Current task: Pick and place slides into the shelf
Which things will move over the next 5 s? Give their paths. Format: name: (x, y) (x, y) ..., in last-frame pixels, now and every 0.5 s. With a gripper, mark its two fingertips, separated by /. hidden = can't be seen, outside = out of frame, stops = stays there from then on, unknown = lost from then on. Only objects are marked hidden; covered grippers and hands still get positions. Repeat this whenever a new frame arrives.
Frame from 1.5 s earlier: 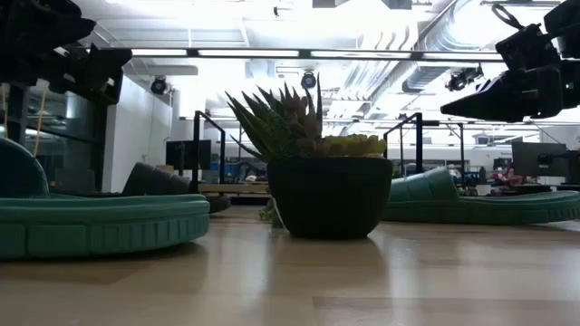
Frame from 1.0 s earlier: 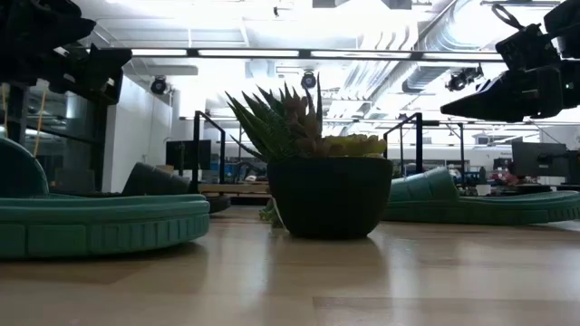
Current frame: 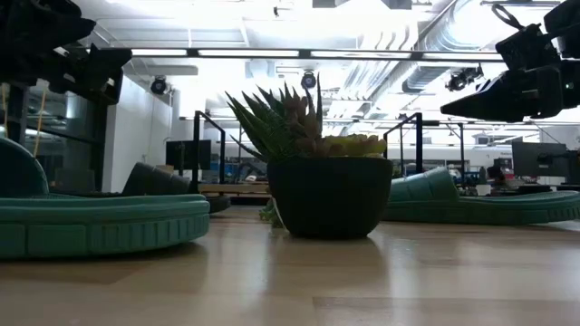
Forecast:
robot's left gripper: (127, 55)/(94, 29) (127, 55)/(94, 29) (127, 55)/(94, 29) (127, 54)/(94, 29) (127, 54)/(94, 29) (130, 56)/(98, 31) (133, 61)/(105, 33) (132, 61)/(106, 29) (141, 57)/(128, 19) (149, 52)/(139, 16) (152, 59)/(145, 26)
robot's right gripper: (440, 113)/(439, 113) (440, 113)/(440, 113) (440, 113)/(440, 113) (440, 113)/(440, 113) (440, 113)/(440, 113) (440, 113)/(440, 113) (440, 113)/(440, 113) (440, 113)/(440, 113) (437, 84)/(437, 85) (437, 63)/(437, 65) (436, 63)/(436, 65)

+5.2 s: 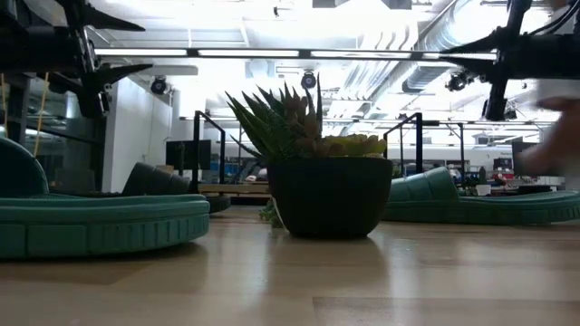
robot's left gripper: (153, 64)/(148, 32) (153, 64)/(148, 32) (151, 45)/(142, 13) (152, 12)/outside (168, 29)/outside (183, 4)/outside outside outside stops
robot's right gripper: (438, 55)/(437, 57) (441, 33)/(440, 35) outside/(444, 1) outside (440, 22)/(440, 24) (453, 57)/(455, 63) (432, 88)/(438, 109) (448, 137)/(460, 158) (448, 154)/(461, 174) (436, 164)/(449, 184) (421, 172)/(434, 192)

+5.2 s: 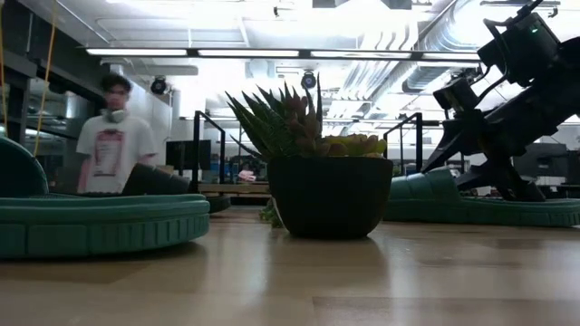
green slide sandal: (475, 202) (474, 201) (469, 182) (419, 118) (375, 46) (375, 14) (379, 0) hidden hidden hidden hidden
robot's right gripper: (418, 175)/(432, 195) (417, 175)/(423, 184) (413, 157)/(414, 157) (395, 79)/(395, 79) (365, 5)/(365, 5) outside outside outside outside outside outside

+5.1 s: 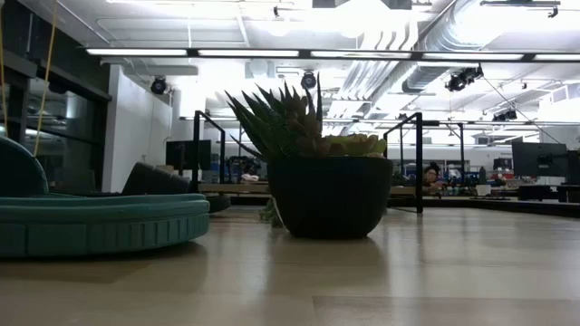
green slide sandal: hidden (351, 0) (340, 0) (329, 0) (304, 5) (314, 22) (333, 38) (348, 63) (363, 88) (376, 112) (379, 127)
robot's left gripper: outside outside outside outside outside outside outside (361, 19)/(361, 21) (381, 52)/(381, 54) (386, 81)/(385, 85) (395, 99)/(394, 103)

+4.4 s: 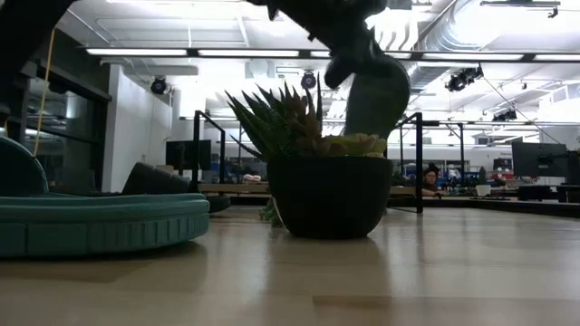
green slide sandal: (375, 109) (378, 124) (381, 139) (381, 152) (382, 155) (385, 156) (385, 161) (383, 165) (382, 169) stops
robot's left gripper: (390, 72)/(389, 76) (394, 95)/(393, 99) (398, 115)/(398, 119) (393, 134)/(393, 137) (399, 136)/(399, 140) (403, 138)/(403, 142) (397, 136)/(400, 151) (391, 142)/(392, 154) (391, 95)/(399, 95) (340, 84)/(341, 74) outside
robot's right gripper: outside outside outside outside outside outside outside outside outside outside outside/(384, 8)

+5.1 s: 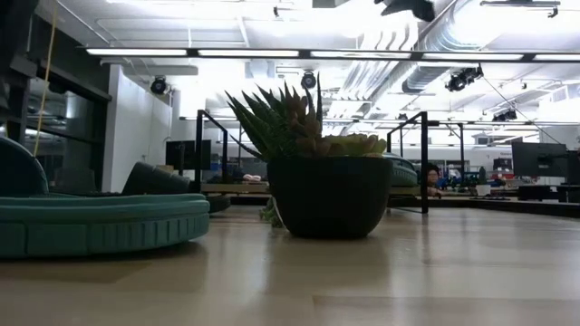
green slide sandal: (382, 170) (382, 170) (382, 170) (382, 170) (382, 170) (395, 170) (404, 170) stops
wooden shelf with black metal frame: (312, 174) (312, 174) (312, 174) (312, 174) (312, 174) (322, 174) (329, 174) stops
robot's right gripper: (373, 4)/(378, 15) (339, 40)/(343, 51) (344, 102)/(347, 108) (343, 130)/(344, 135) (357, 149)/(358, 153) (385, 156)/(384, 157) (335, 139)/(337, 147) (305, 93)/(307, 106) (285, 31)/(285, 47) (281, 12)/(282, 30) (272, 4)/(274, 22)

